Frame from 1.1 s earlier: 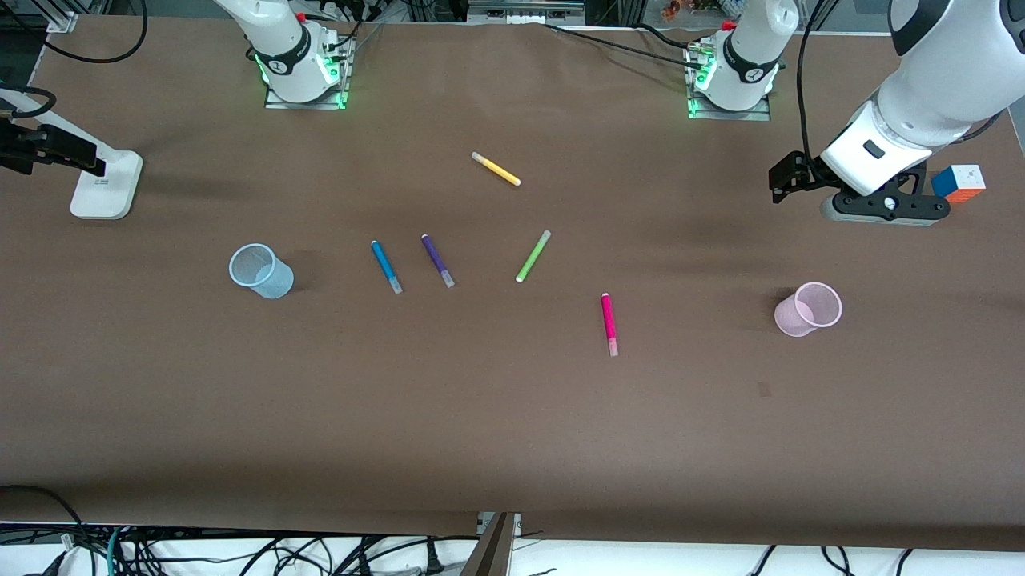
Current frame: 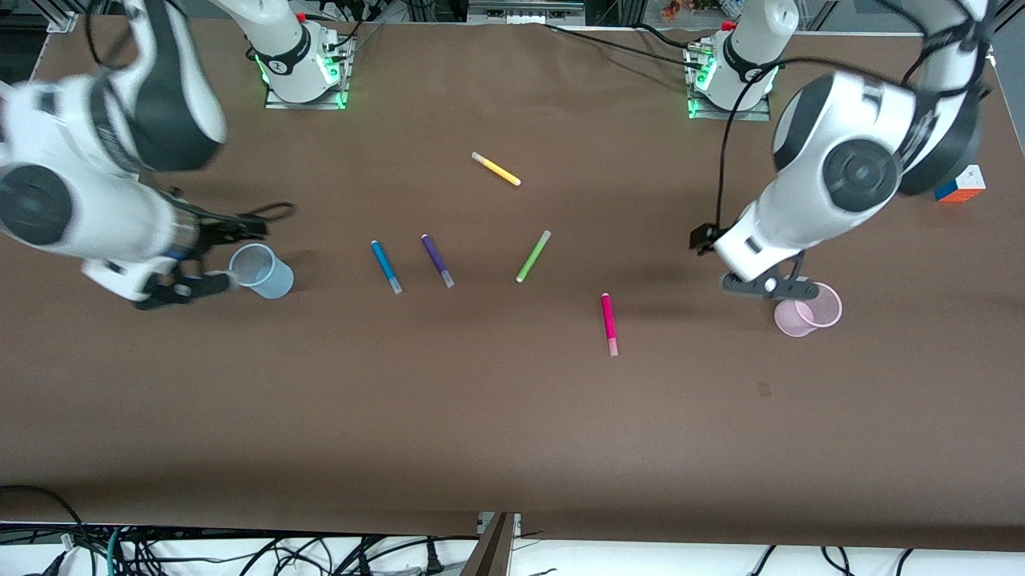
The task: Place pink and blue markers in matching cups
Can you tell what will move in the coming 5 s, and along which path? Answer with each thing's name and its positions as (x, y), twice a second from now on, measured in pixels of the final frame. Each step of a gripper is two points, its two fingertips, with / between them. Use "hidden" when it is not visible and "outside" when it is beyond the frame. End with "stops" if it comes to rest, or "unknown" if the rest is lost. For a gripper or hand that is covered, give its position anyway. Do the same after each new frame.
blue marker: (386, 267) (386, 267) (386, 267) hidden hidden hidden hidden (271, 275) (265, 271) (259, 266) (254, 271)
pink marker: (609, 325) (609, 325) (609, 325) hidden hidden hidden hidden hidden hidden (806, 326) (817, 319)
robot's left gripper: (701, 250)/(754, 255) (647, 318)/(696, 326) (605, 322)/(649, 326) (584, 314)/(626, 318) (590, 320)/(620, 322) (590, 329)/(619, 332) (603, 338)/(612, 339) (648, 358)/(656, 361) (727, 363)/(735, 368) (785, 341)/(791, 348) (804, 312)/(806, 321)
robot's right gripper: (204, 248)/(259, 236) (326, 286)/(371, 268) (362, 304)/(401, 286) (368, 301)/(405, 284) (385, 294)/(397, 288) (381, 298)/(387, 295) (310, 281)/(316, 276) (278, 282)/(281, 274) (270, 268)/(270, 261) (271, 262)/(271, 255) (258, 276)/(259, 242)

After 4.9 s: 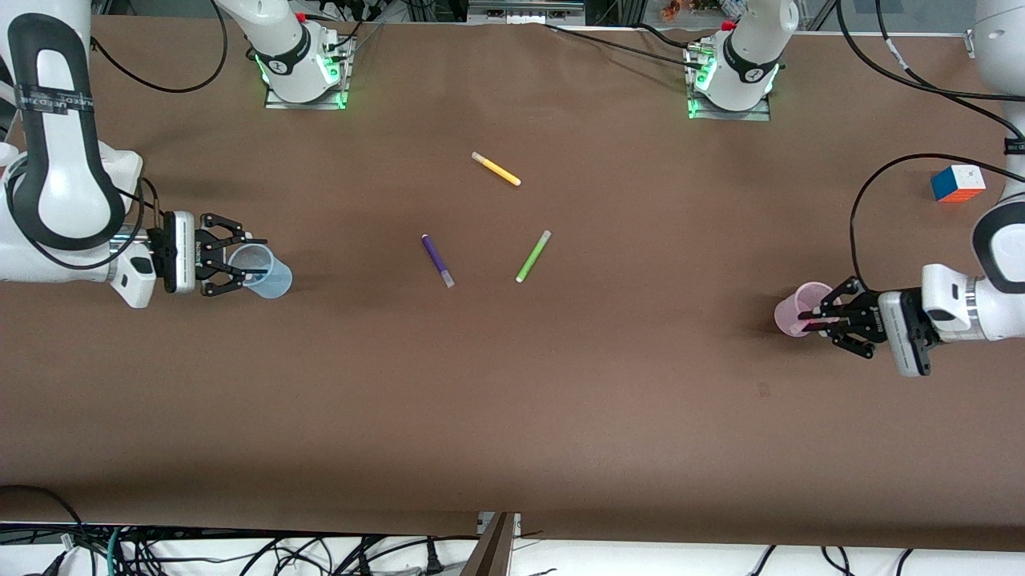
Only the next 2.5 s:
robot's left gripper: (799, 319)/(802, 328) (806, 302)/(806, 311) (819, 295)/(819, 304) (818, 289)/(818, 312) (868, 275)/(871, 322) (861, 260)/(885, 298)
robot's right gripper: (265, 269)/(265, 244) (207, 291)/(222, 244) (152, 266)/(193, 243) (111, 219)/(169, 210) (54, 156)/(119, 149) (60, 150)/(124, 148)

